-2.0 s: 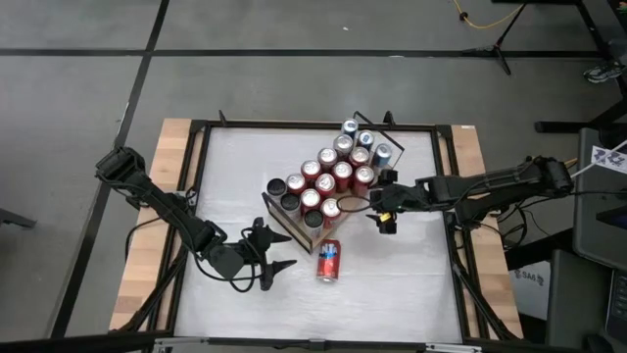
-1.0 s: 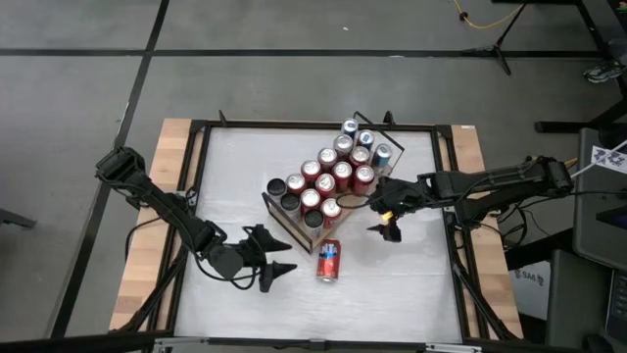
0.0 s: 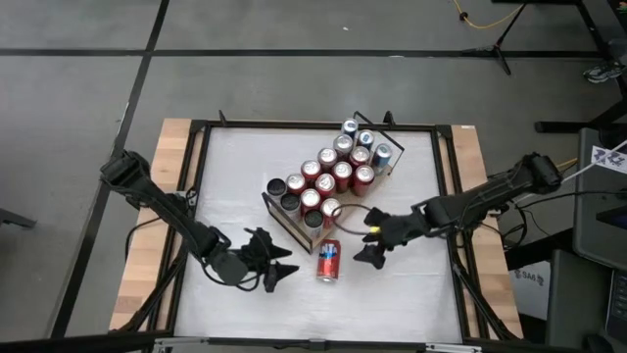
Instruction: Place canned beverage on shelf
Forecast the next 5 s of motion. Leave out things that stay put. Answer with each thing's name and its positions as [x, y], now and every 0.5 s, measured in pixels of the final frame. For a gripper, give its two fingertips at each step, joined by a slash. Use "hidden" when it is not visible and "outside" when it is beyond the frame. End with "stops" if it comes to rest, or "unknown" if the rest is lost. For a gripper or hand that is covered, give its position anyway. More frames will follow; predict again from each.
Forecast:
red beverage can: [328, 260] [328, 260] [335, 260] [344, 261] [347, 261] [346, 261] [351, 262] [365, 264] [366, 261] [370, 248] [377, 226]
robot's left gripper: [293, 253]/[299, 267] [308, 271]/[315, 283] [326, 270]/[334, 282] [335, 279]/[341, 295] [329, 270]/[337, 287] [330, 267]/[338, 283] [330, 267]/[337, 283] [329, 267]/[337, 283] [329, 267]/[337, 283] [328, 271]/[333, 291] [307, 235]/[309, 261]
robot's right gripper: [354, 257]/[363, 241] [347, 271]/[356, 254] [345, 272]/[354, 255] [345, 271]/[354, 254] [352, 260]/[366, 247] [349, 256]/[367, 250] [343, 259]/[362, 255] [352, 266]/[372, 261] [355, 265]/[371, 258] [357, 262]/[368, 251] [368, 236]/[374, 221]

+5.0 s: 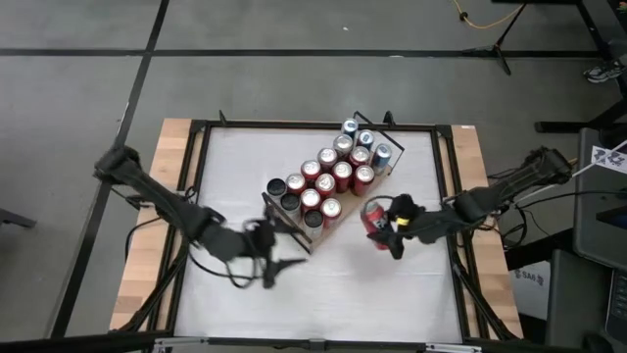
red beverage can: [377, 226] [374, 227] [370, 226] [371, 225] [374, 226] [371, 223] [372, 231] [370, 230] [368, 230] stops
robot's left gripper: [307, 235]/[309, 261] [260, 176]/[264, 200] [245, 176]/[247, 196] [249, 186]/[250, 205] stops
robot's right gripper: [368, 236]/[374, 221] [369, 235]/[374, 218] [360, 235]/[360, 217] [365, 233]/[365, 215] [367, 237]/[366, 218] [365, 233]/[365, 214] [365, 240]/[366, 221] [363, 237]/[368, 219] [360, 236]/[366, 218] [359, 238]/[364, 221] [358, 244]/[362, 226]

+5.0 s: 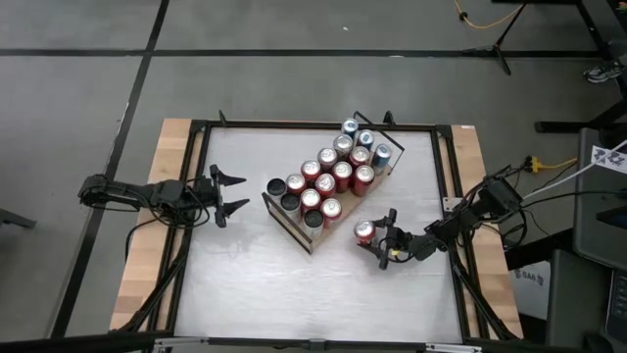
robot's right gripper: [358, 244]/[362, 226] [358, 248]/[361, 228] [359, 254]/[361, 231] [363, 252]/[364, 229] [374, 252]/[372, 227] [385, 253]/[378, 229] [383, 249]/[373, 226] [383, 247]/[367, 228] stops

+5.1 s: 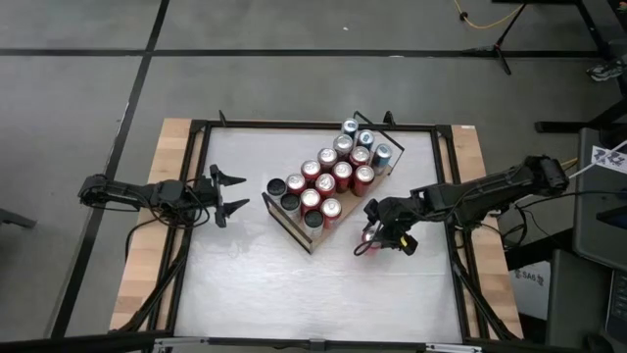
red beverage can: [370, 241] [367, 235] [365, 228] [361, 219] [356, 207] [351, 198] stops
robot's right gripper: [378, 246]/[365, 232] [376, 244]/[364, 228] [370, 236]/[363, 218] [367, 221]/[362, 202] [359, 203]/[359, 182] [354, 205]/[354, 185] [350, 206]/[349, 187] [349, 207]/[348, 187] [349, 208]/[348, 188] [347, 210]/[345, 184] [346, 207]/[345, 181]

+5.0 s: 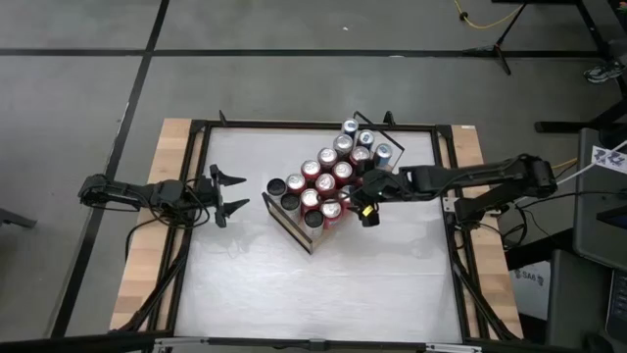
robot's right gripper: [346, 207]/[345, 181] [363, 187]/[362, 161] [385, 169]/[390, 141] [389, 171]/[395, 150] [397, 174]/[398, 172] [399, 181]/[399, 181] [400, 190]/[400, 190] [394, 198]/[394, 198] stops

